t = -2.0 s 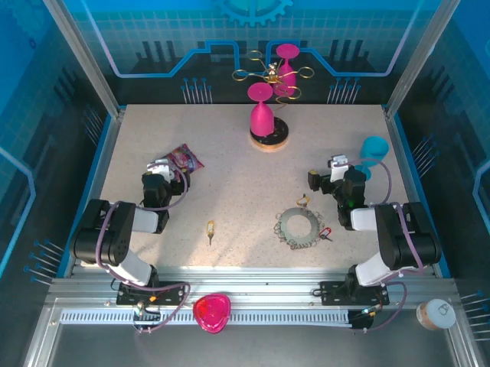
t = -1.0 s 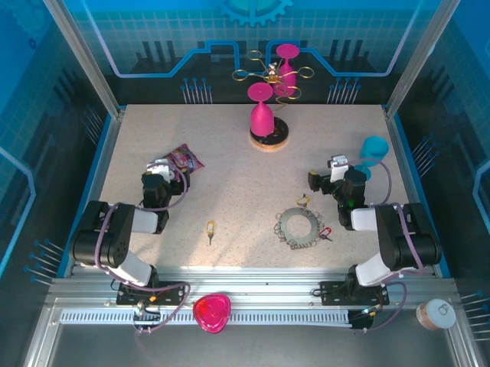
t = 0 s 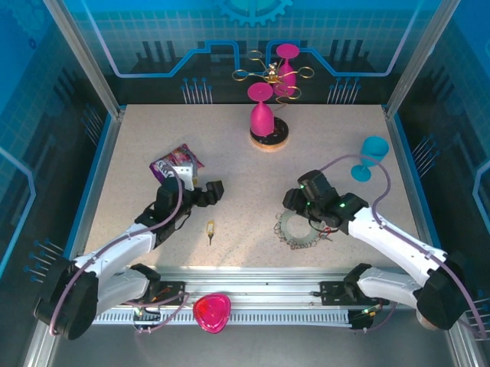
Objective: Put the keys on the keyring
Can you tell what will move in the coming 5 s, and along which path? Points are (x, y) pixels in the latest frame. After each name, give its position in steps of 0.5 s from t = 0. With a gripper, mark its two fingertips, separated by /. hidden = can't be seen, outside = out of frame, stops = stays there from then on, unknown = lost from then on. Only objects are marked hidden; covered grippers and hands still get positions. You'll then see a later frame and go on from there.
robot's left gripper: (197, 181)/(219, 182) (210, 191)/(231, 190) (211, 189)/(232, 188) stops
robot's right gripper: (289, 200)/(302, 206) (279, 215)/(291, 217) (281, 223)/(289, 222) (279, 223)/(286, 224) (277, 222)/(284, 224) (277, 222)/(283, 224) (280, 223)/(281, 223) (286, 230)/(290, 231) (282, 209)/(290, 208) (283, 222)/(291, 219) (281, 225)/(286, 223)

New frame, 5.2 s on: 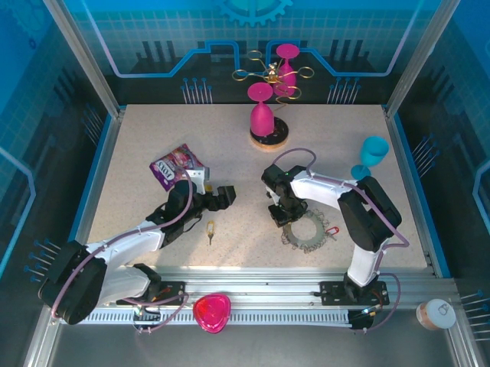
robot's left gripper: (212, 187)/(233, 188) (212, 187)/(233, 188) (211, 187)/(232, 188) (210, 187)/(232, 188) (210, 188)/(231, 189) (205, 187)/(227, 189) stops
robot's right gripper: (282, 225)/(285, 224) (279, 227)/(284, 225) (276, 229)/(282, 226) (277, 230)/(284, 226) (278, 216)/(286, 210) (278, 227)/(282, 216) (278, 236)/(281, 226) (281, 236)/(283, 227) stops

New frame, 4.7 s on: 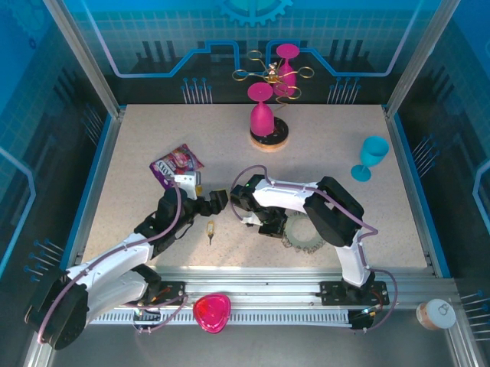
metal keyring disc with tagged keys: (305, 230) (305, 230) (302, 228) (282, 225) (268, 223) (261, 224) (257, 224) (255, 223) (255, 222) (257, 219) (259, 220)
robot's left gripper: (202, 188)/(225, 190) (202, 189)/(224, 191) (203, 187)/(224, 192) (235, 187)/(243, 198) (252, 201)/(253, 209) (253, 207)/(253, 214) (254, 210)/(254, 215) (255, 210)/(255, 212) (255, 210)/(255, 210) (256, 207)/(256, 207) (257, 206)/(257, 206)
robot's right gripper: (283, 234)/(284, 229) (284, 232)/(284, 231) (281, 224)/(281, 224) (274, 212)/(274, 211) (264, 209)/(264, 209) (260, 211)/(260, 211) (259, 210)/(259, 209) (257, 209)/(257, 209) (256, 211)/(258, 202) (265, 218)/(267, 211) (260, 208)/(262, 203)

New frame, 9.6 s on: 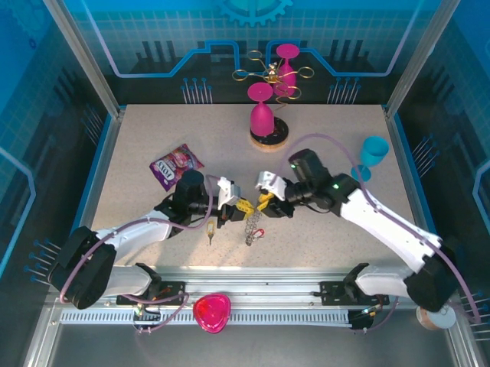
robot's right gripper: (259, 209)/(261, 202) (259, 210)/(260, 204) (257, 207)/(257, 206) (255, 209)/(255, 209) (256, 212)/(256, 212) (263, 217)/(265, 209) (257, 210)/(258, 205) (258, 209)/(258, 209) (256, 210)/(256, 210) (261, 213)/(262, 206) (259, 214)/(260, 208)

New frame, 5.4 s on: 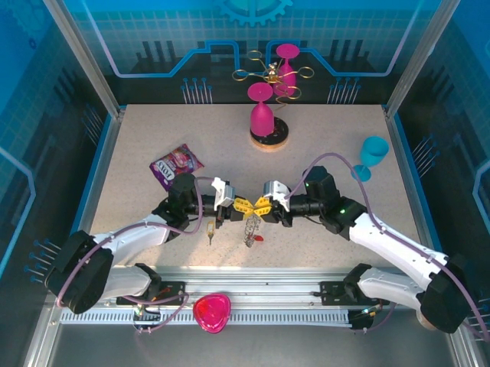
robot's left gripper: (254, 210)/(254, 210) (253, 209)/(253, 214) (253, 214)/(253, 214) (253, 212)/(253, 212) (254, 211)/(253, 211) (254, 210)/(254, 211) (242, 191)/(246, 209) (210, 198)/(224, 202) (202, 226)/(213, 226) (208, 225)/(217, 225) (211, 230)/(219, 230)
robot's right gripper: (256, 212)/(256, 207) (256, 211)/(256, 211) (255, 212)/(255, 212) (261, 216)/(261, 210) (256, 213)/(257, 208) (256, 210)/(256, 210) (262, 213)/(263, 213) stops

